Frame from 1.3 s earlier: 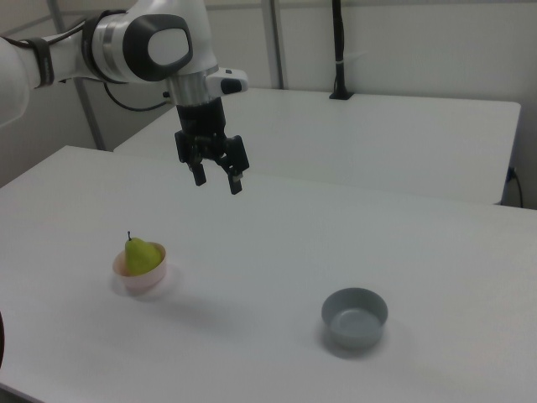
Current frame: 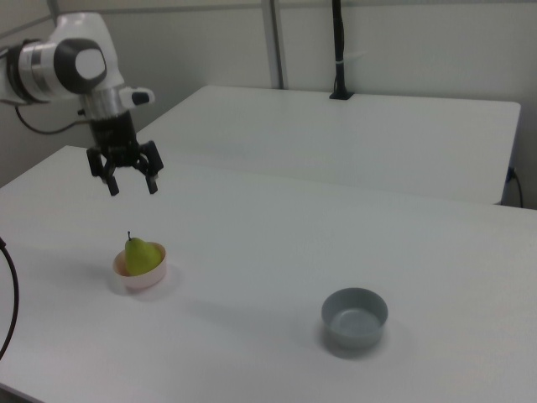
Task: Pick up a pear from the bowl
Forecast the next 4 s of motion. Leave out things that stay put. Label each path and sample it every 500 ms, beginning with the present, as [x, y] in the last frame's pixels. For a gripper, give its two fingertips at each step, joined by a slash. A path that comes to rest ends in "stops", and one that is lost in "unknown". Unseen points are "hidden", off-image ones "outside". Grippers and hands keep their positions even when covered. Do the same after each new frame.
green pear: [143, 258] [143, 258] [143, 257] [147, 255] [183, 243] [219, 231] [239, 246] [246, 260] [247, 264]
gripper: [153, 193]/[118, 195] [153, 245]/[119, 248] [155, 260]/[127, 265] [154, 252]/[126, 257] [155, 214]/[126, 218] [229, 228]/[198, 228] [252, 252]/[223, 251] [261, 269]/[231, 268] [265, 247]/[229, 245]

